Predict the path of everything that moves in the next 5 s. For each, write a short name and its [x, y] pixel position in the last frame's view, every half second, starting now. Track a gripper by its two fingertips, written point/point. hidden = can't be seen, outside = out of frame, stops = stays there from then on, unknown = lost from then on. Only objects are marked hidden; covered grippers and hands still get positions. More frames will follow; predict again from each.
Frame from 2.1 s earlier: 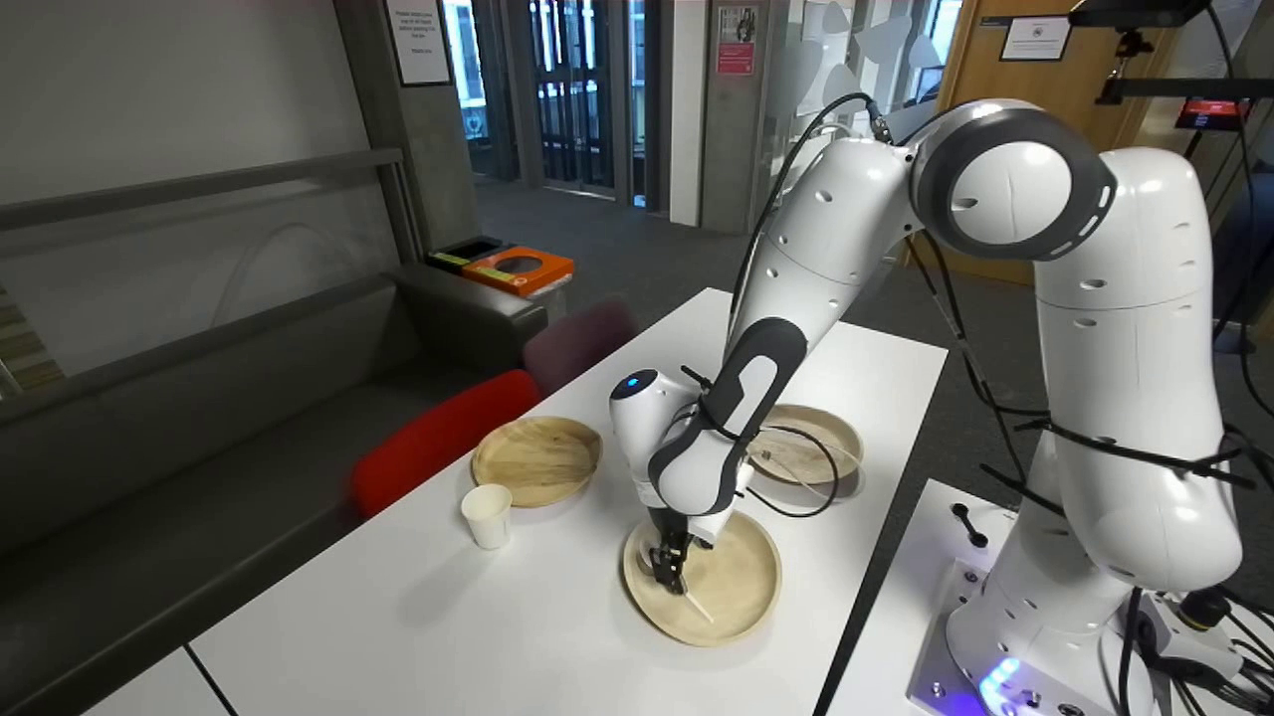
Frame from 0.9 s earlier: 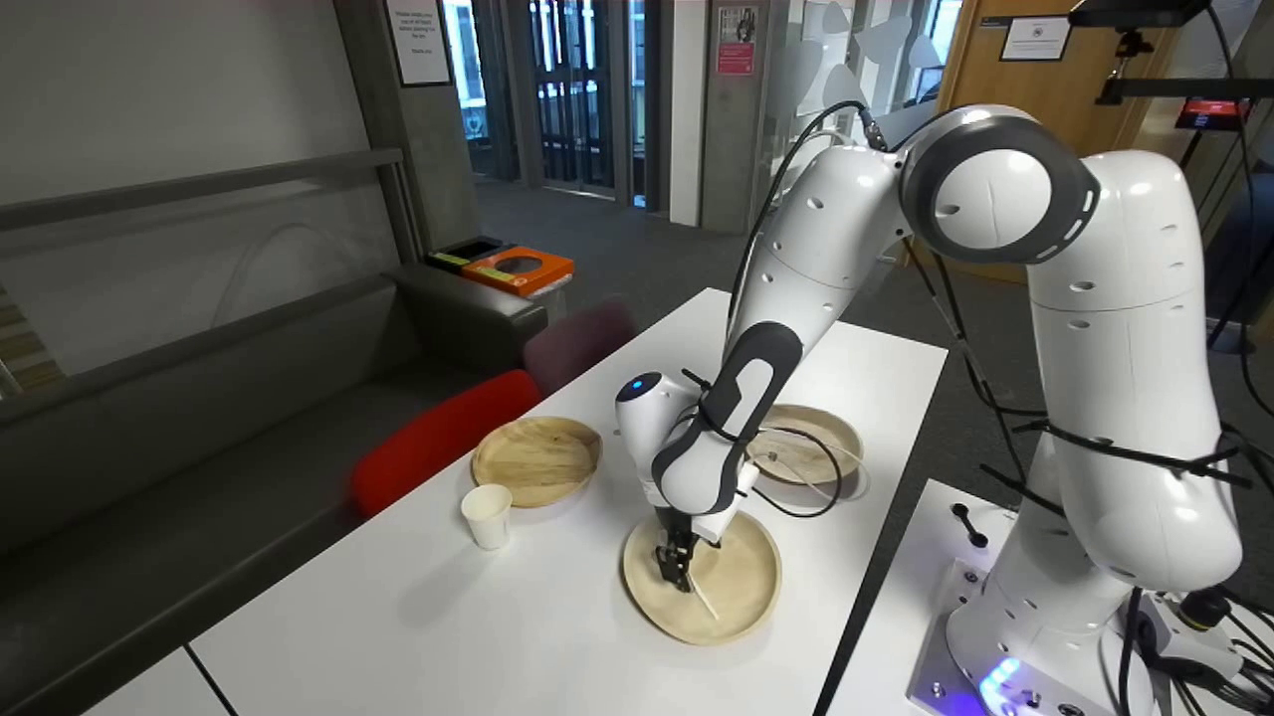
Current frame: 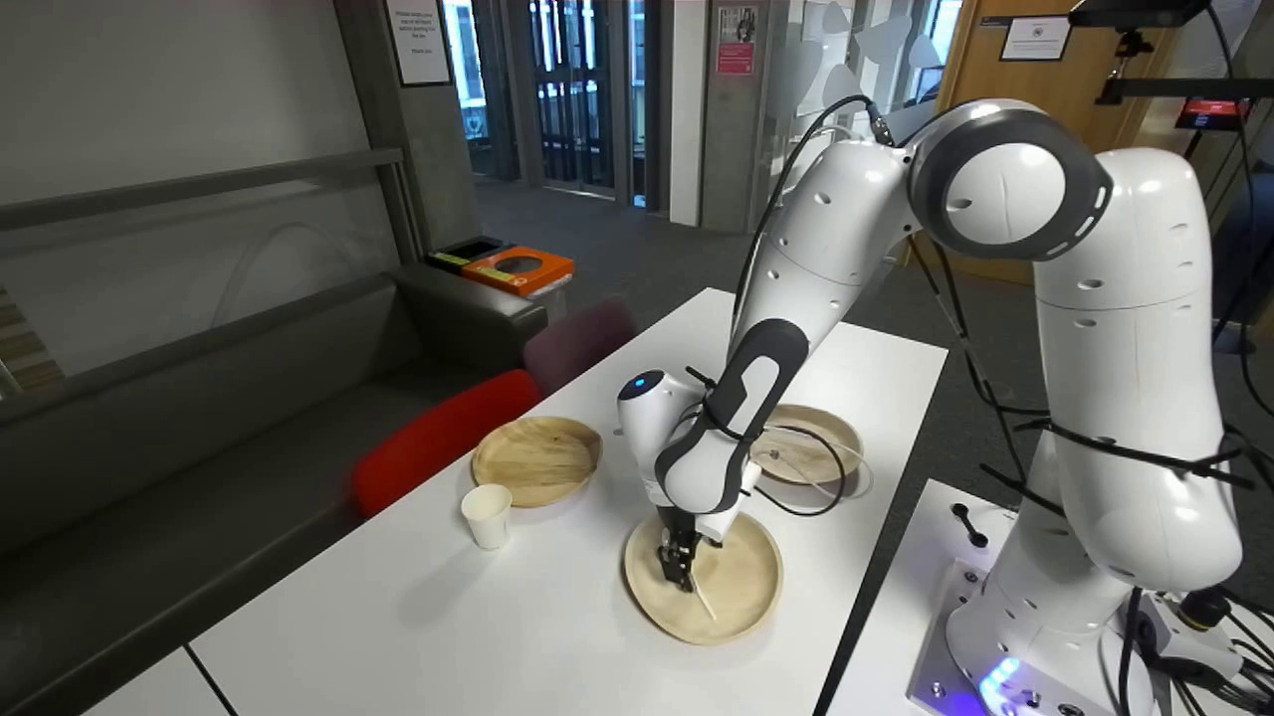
gripper: [715, 546]/[691, 587] [724, 553]/[707, 598] [732, 549]/[715, 593] [731, 550]/[713, 594] [731, 582]/[699, 620] [729, 577]/[692, 608] [737, 570]/[699, 599] [743, 564]/[704, 592] stops

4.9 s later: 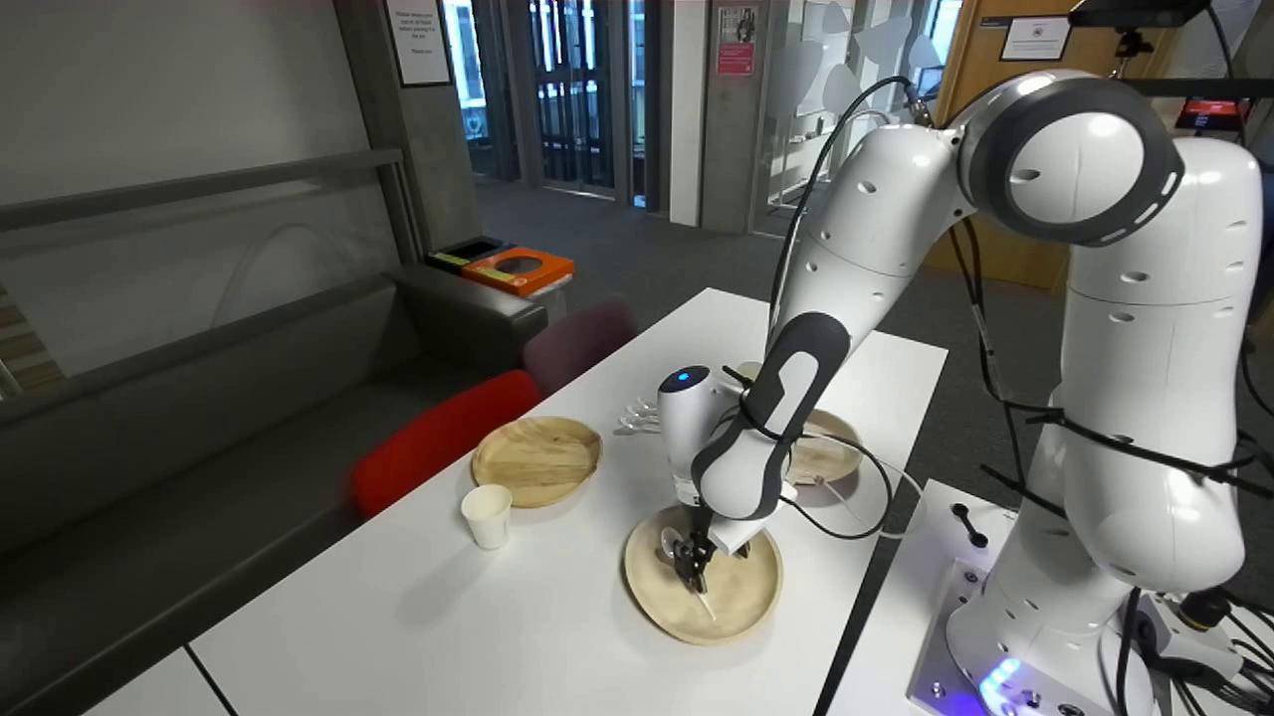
gripper: [740, 554]/[702, 587] [728, 559]/[686, 587] [722, 564]/[686, 584] [710, 574]/[699, 580] [708, 575]/[701, 579] [721, 566]/[688, 584] [723, 559]/[679, 584] [721, 560]/[678, 586] [719, 568]/[684, 589] [706, 578]/[697, 583] [703, 579]/[701, 581]

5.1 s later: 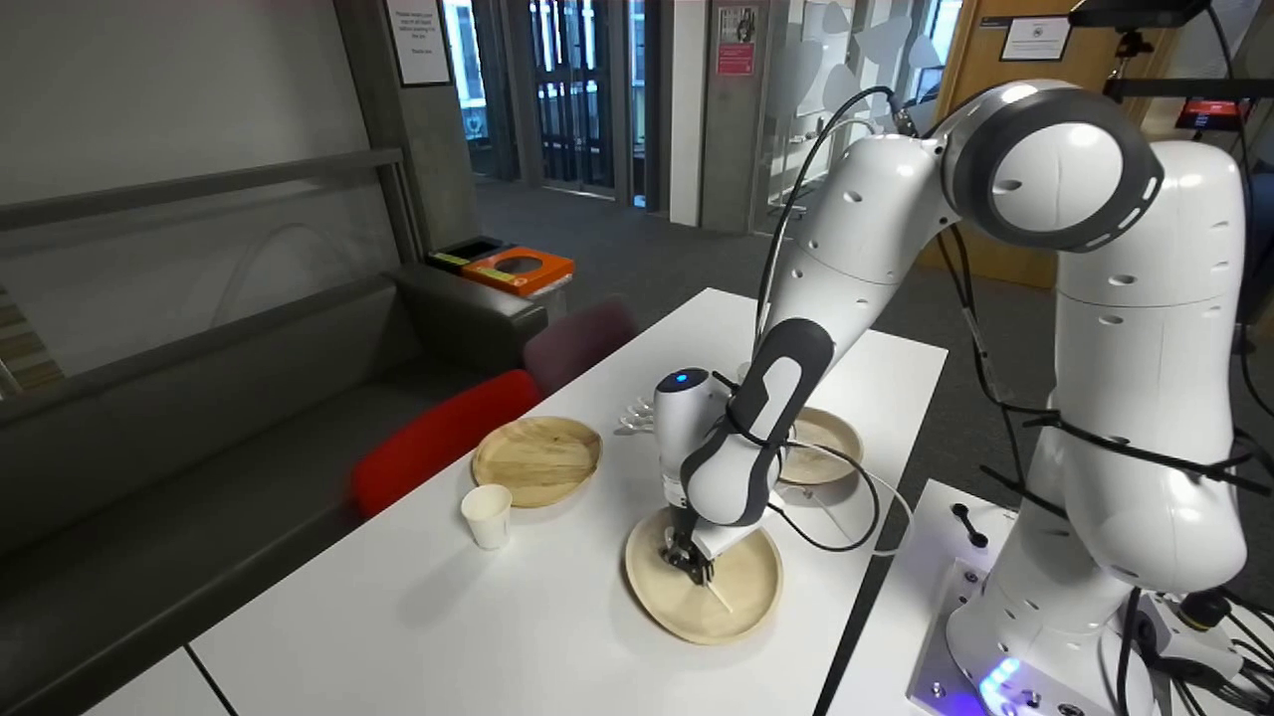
white plastic spoon: [697, 571] [702, 567] [711, 565] [720, 565] [723, 563] [714, 557] [705, 558] [701, 564] stops
gripper: [703, 579]/[702, 580] [711, 576]/[709, 578] [718, 574]/[717, 575] [727, 574]/[725, 575] [737, 571]/[736, 573] [726, 565]/[725, 567] [716, 563]/[715, 565] [712, 569]/[711, 572] [711, 574]/[710, 576] stops

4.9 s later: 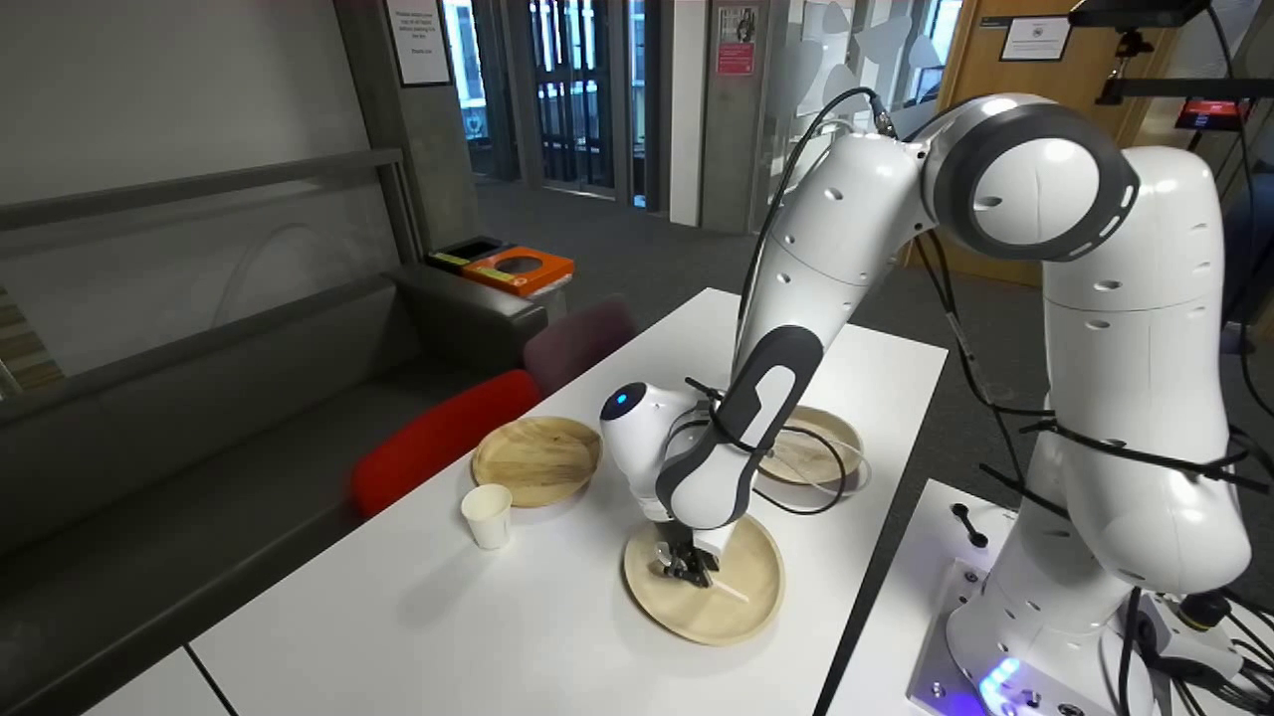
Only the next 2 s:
gripper: [712, 568]/[705, 582] [716, 552]/[697, 592] [732, 545]/[712, 595] [735, 522]/[713, 573] [737, 499]/[714, 549]

